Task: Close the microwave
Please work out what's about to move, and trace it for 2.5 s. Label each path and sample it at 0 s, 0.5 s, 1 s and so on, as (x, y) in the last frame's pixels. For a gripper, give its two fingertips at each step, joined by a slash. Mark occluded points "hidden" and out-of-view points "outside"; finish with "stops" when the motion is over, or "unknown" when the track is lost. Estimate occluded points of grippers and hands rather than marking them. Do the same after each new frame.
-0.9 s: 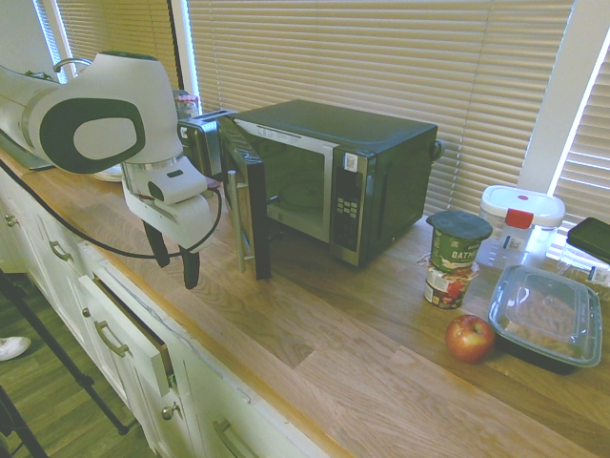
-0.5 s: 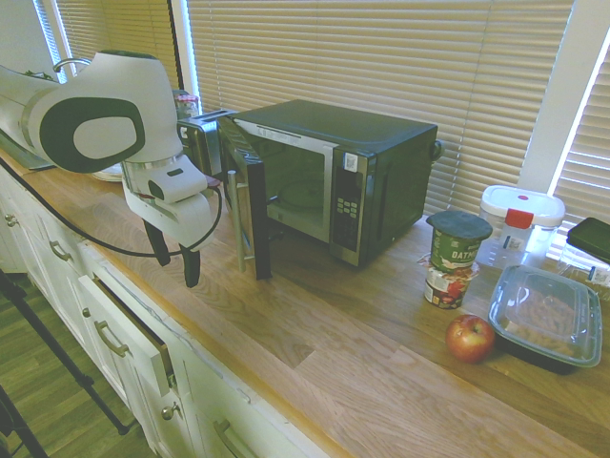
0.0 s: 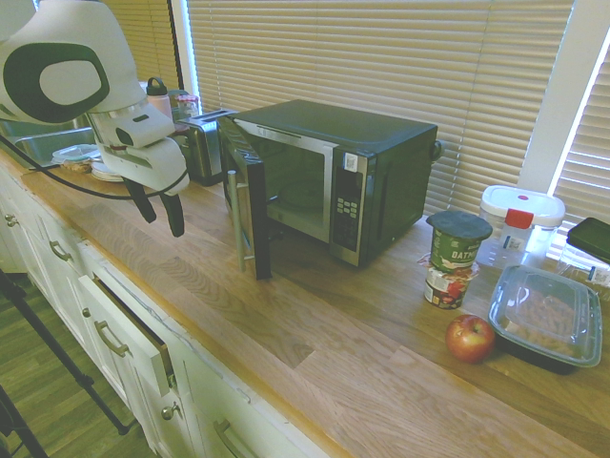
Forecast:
microwave door: (241, 192) (241, 192) (256, 188) (271, 184) stops
gripper: (181, 229)/(157, 217) (216, 200)/(195, 190) (257, 187)/(237, 176) (292, 179)/(272, 167) (298, 179)/(277, 166) (269, 191)/(246, 176)

